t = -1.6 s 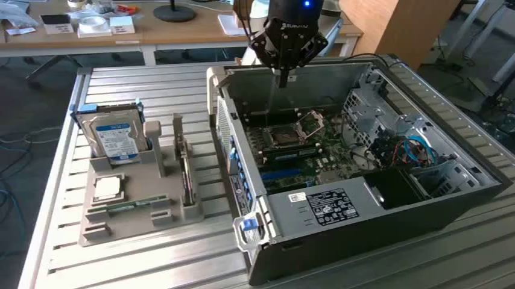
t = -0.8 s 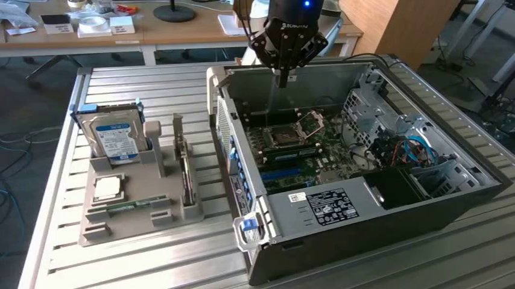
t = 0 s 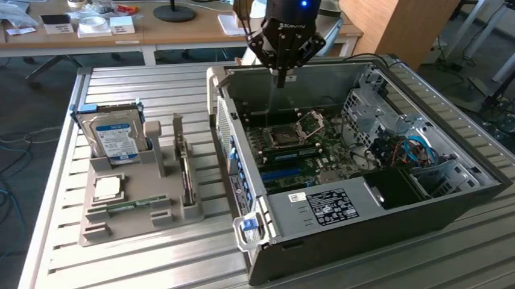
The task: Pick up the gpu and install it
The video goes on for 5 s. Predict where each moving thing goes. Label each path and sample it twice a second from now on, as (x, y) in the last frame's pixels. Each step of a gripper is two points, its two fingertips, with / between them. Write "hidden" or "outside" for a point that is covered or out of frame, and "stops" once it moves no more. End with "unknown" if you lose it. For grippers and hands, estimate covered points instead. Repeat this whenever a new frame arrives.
gripper: (278, 85)/(278, 85) (271, 86)/(271, 86) (261, 86)/(261, 86) (253, 87)/(252, 87) (245, 88)/(244, 88) (238, 89)/(237, 89) (230, 90)/(230, 90) (224, 90)/(224, 90) (221, 90)/(221, 90) stops

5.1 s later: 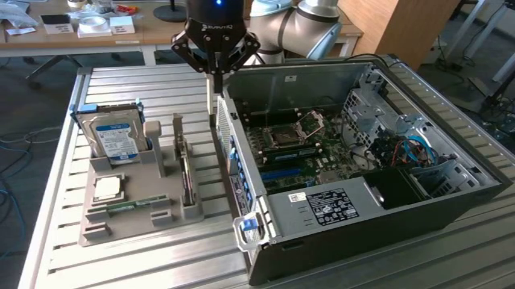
gripper: (218, 91)/(217, 91) (213, 91)/(213, 91) (211, 92)/(211, 92) (210, 92)/(210, 92) (209, 92)/(209, 92) stops

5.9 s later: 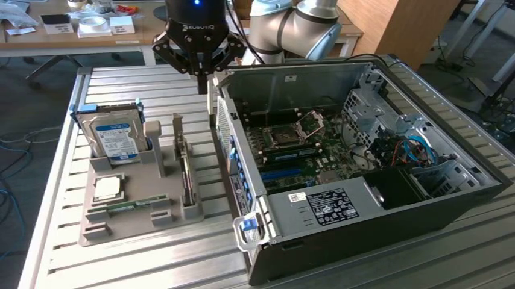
gripper: (203, 92)/(203, 92) (198, 93)/(197, 93) (190, 94)/(190, 94) (182, 95)/(181, 95) (173, 96)/(173, 96) (172, 96)/(172, 96) (172, 99)/(172, 99) (173, 103)/(172, 103) stops

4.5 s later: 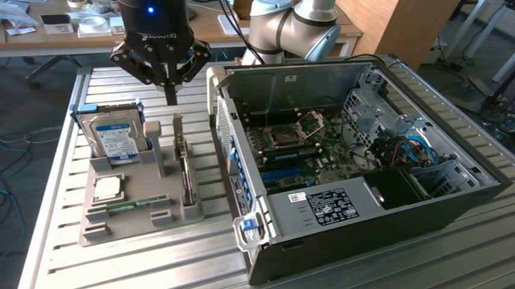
gripper: (173, 104)/(173, 104) (173, 105)/(173, 105) (173, 106)/(172, 106) (173, 108)/(172, 108) (173, 110)/(173, 110) (173, 111)/(173, 111) (173, 111)/(173, 111) (173, 111)/(172, 111) (179, 110)/(166, 111) stops

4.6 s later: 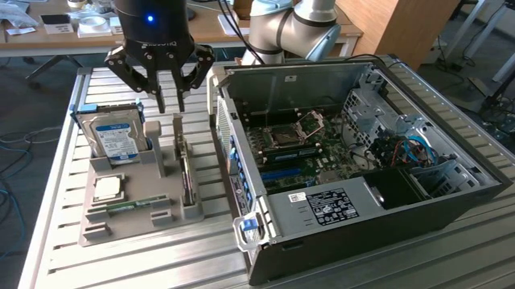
gripper: (182, 110)/(164, 111) (182, 114)/(165, 115) (183, 119)/(166, 120) (184, 123)/(166, 125) (184, 128)/(167, 129) (185, 132)/(168, 133) (185, 135)/(169, 136) (186, 138)/(169, 140) (186, 142)/(170, 143) stops

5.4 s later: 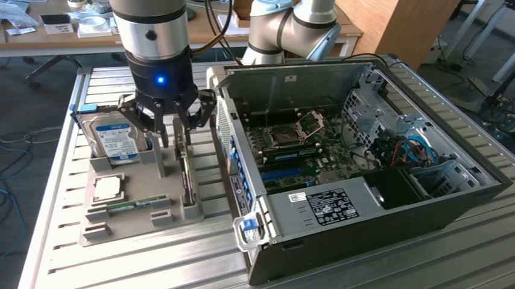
gripper: (188, 143)/(168, 145) (189, 144)/(168, 147) (189, 147)/(169, 149) (191, 149)/(171, 151) (191, 151)/(172, 154) (192, 154)/(173, 157) (192, 157)/(173, 160) (193, 159)/(174, 161) (194, 160)/(175, 163) stops

